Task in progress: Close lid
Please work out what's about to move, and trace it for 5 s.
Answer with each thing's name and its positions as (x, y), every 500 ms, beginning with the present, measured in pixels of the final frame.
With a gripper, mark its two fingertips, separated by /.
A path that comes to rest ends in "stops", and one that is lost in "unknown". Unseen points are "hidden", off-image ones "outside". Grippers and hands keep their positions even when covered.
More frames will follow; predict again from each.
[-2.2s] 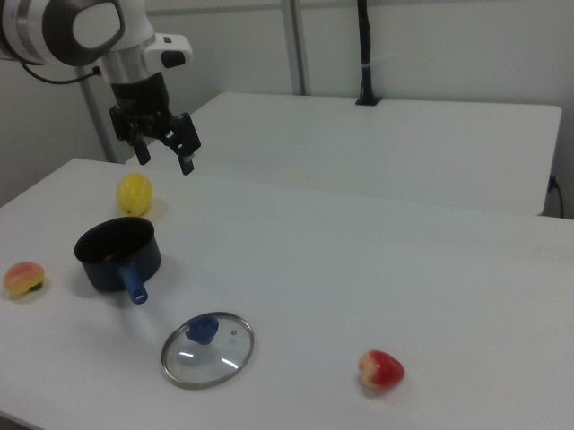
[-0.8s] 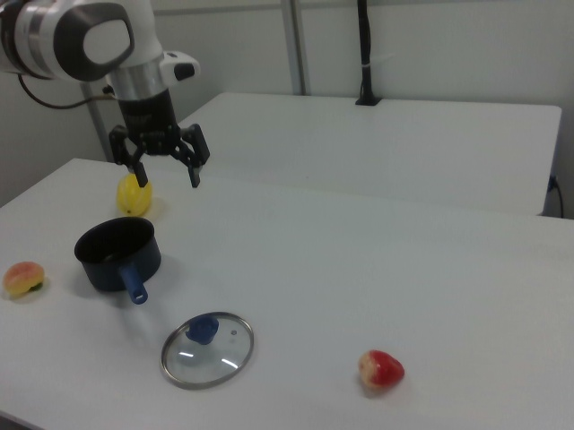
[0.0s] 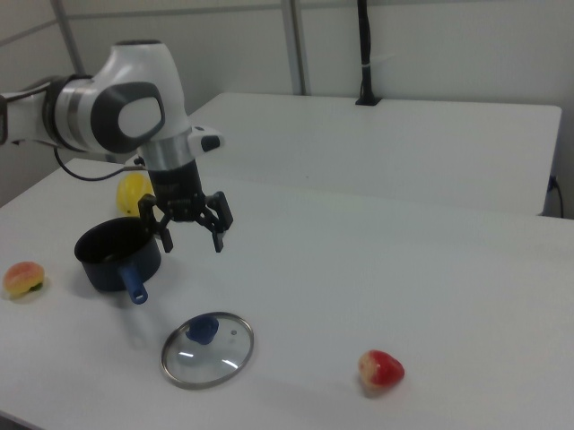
glass lid with blue knob: (207, 348) (207, 348) (207, 348) (207, 348) (207, 348) (208, 349) (208, 349) (210, 343) (211, 312) (182, 279) (153, 246)
gripper: (219, 249)/(173, 250) (227, 283)/(181, 282) (229, 318)/(183, 318) (231, 330)/(186, 331) (226, 340)/(188, 341) (225, 337)/(189, 339) (223, 338)/(193, 339) (223, 337)/(194, 339) (225, 302)/(196, 303) (203, 237)/(174, 237) (148, 204)/(126, 200)

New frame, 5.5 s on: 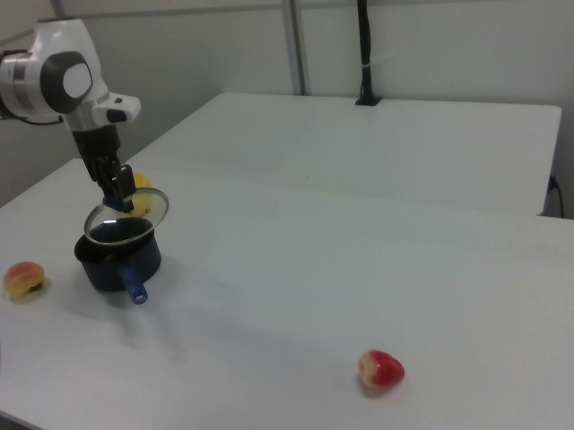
glass lid with blue knob: (126, 216) (121, 223) (116, 229) (111, 236) stops
gripper: (129, 211)/(115, 203) (125, 227)/(115, 217) (117, 229)/(106, 220) (112, 233)/(102, 224) (112, 234)/(102, 225) (116, 235)/(101, 222) (112, 235)/(94, 222) (106, 224)/(88, 210) (81, 197)/(64, 186) (104, 183)/(78, 172) (162, 178)/(126, 167)

